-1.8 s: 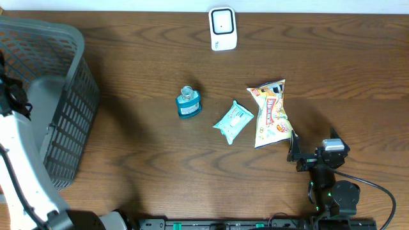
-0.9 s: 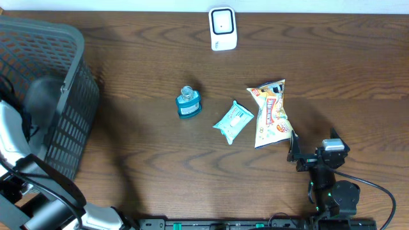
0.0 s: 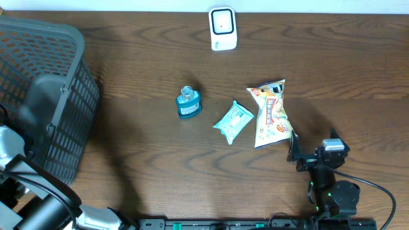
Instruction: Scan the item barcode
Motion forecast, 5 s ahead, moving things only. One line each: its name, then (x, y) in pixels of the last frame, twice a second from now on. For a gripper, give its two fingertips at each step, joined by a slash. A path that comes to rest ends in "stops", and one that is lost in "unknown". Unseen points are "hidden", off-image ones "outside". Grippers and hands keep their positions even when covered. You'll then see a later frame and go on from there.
small orange tissue pack: hidden hidden hidden hidden hidden (127, 61) (163, 94) (192, 121) (196, 125) (201, 130) (203, 133)
robot's left gripper: (3, 170)/(14, 152) (12, 172)/(18, 163) (17, 160)/(17, 158) (38, 125)/(39, 124) outside (102, 59)/(104, 59) (177, 113)/(178, 114) (191, 130)/(192, 130) (202, 134)/(215, 131) (213, 135)/(231, 137) (210, 71)/(249, 91)

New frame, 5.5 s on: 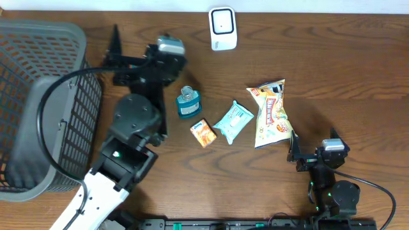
robot's left gripper: (113, 27)/(160, 35) (82, 38)/(129, 51) (67, 69)/(126, 82) (23, 140)/(95, 142) (29, 174)/(103, 179) (24, 202)/(100, 207) (21, 202)/(98, 203) (17, 206)/(96, 204) (24, 199)/(99, 195) stops
robot's right gripper: (293, 131)/(329, 128) (293, 131)/(329, 128) (293, 131)/(329, 128) (293, 131)/(329, 128) (277, 137)/(301, 131) (263, 153)/(270, 147) (259, 152)/(263, 152) (277, 123)/(298, 135) (221, 127)/(237, 139) (203, 130)/(217, 142) (205, 130)/(218, 142)

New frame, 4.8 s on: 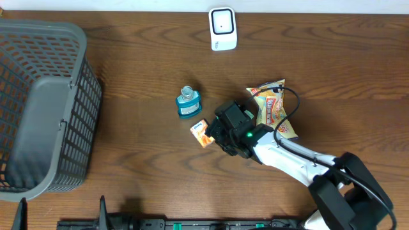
small orange tissue pack: (203, 133) (203, 133) (204, 135) (200, 144) (205, 150) (217, 155) (229, 161) (233, 162) (237, 161) (240, 163) (243, 164)
robot's left gripper: (26, 197)/(100, 195) (26, 197)/(100, 195) (27, 197)/(101, 195) (28, 197)/(101, 196) (28, 197)/(101, 198) (12, 210)/(93, 204) (17, 165)/(92, 162) (44, 159)/(110, 161) (76, 126)/(128, 133) (95, 120)/(139, 127) (111, 133)/(148, 140)
robot's right gripper: (207, 129)/(220, 141) (206, 132)/(215, 141) (212, 139)/(212, 139) (211, 148)/(211, 148) (212, 154)/(212, 154) (226, 157)/(226, 157) (241, 166)/(241, 166) (243, 166)/(243, 166) (247, 165)/(247, 165) (251, 167)/(251, 167) (253, 167)/(253, 167)

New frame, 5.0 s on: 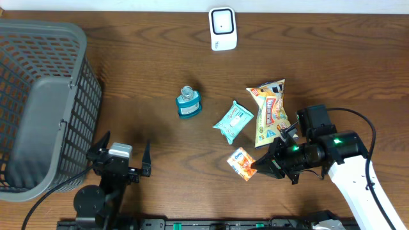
small orange tissue pack: (243, 164) (248, 163) (258, 160) (286, 133) (292, 110) (271, 77) (248, 32) (221, 9) (231, 13) (257, 6) hidden
robot's left gripper: (110, 132)/(147, 139) (117, 148)/(151, 156) (120, 158)/(152, 166) stops
robot's right gripper: (253, 167)/(253, 167) (259, 166)/(259, 166) (267, 163)/(267, 163) (298, 138)/(298, 138) (304, 115)/(304, 115) (282, 77)/(282, 77) (255, 35)/(255, 35) (227, 6)/(227, 6) (232, 19)/(232, 19) (359, 11)/(359, 11) outside

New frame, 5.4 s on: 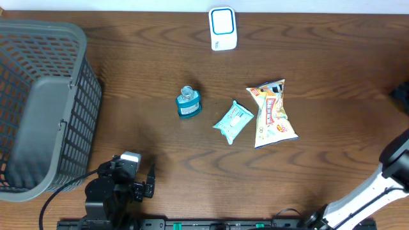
yellow snack bag: (272, 114) (272, 114) (272, 114) (272, 114) (267, 114) (248, 109) (238, 96) (253, 105) (272, 116) stops
robot's right gripper: (402, 96)/outside (344, 47)/(375, 67) (245, 98)/(279, 100) (255, 115)/(281, 117) (264, 112)/(264, 112) (248, 109)/(248, 109) (237, 93)/(237, 93) (262, 109)/(262, 109) (258, 104)/(275, 107) (278, 113)/(278, 113) (275, 130)/(275, 130)

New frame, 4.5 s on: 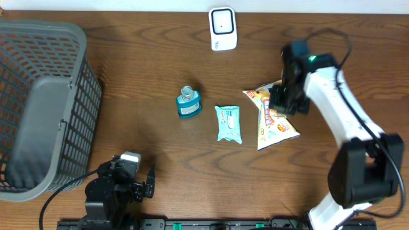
yellow snack bag: (272, 116) (272, 115) (267, 108) (267, 108) (267, 109) (267, 109) (264, 110) (253, 116) (249, 118) stops
light teal wipes pack: (229, 124) (229, 124) (229, 124) (229, 124) (229, 124) (229, 124) (227, 124) (220, 124) stops
robot's right gripper: (278, 113)/(278, 113) (275, 130)/(275, 130) (270, 106)/(270, 106) (274, 127)/(274, 127) (262, 97)/(288, 102) (257, 101)/(282, 96) (265, 107)/(284, 105) (261, 121)/(261, 121) (284, 114)/(284, 114) (240, 107)/(270, 110) (247, 118)/(254, 118)

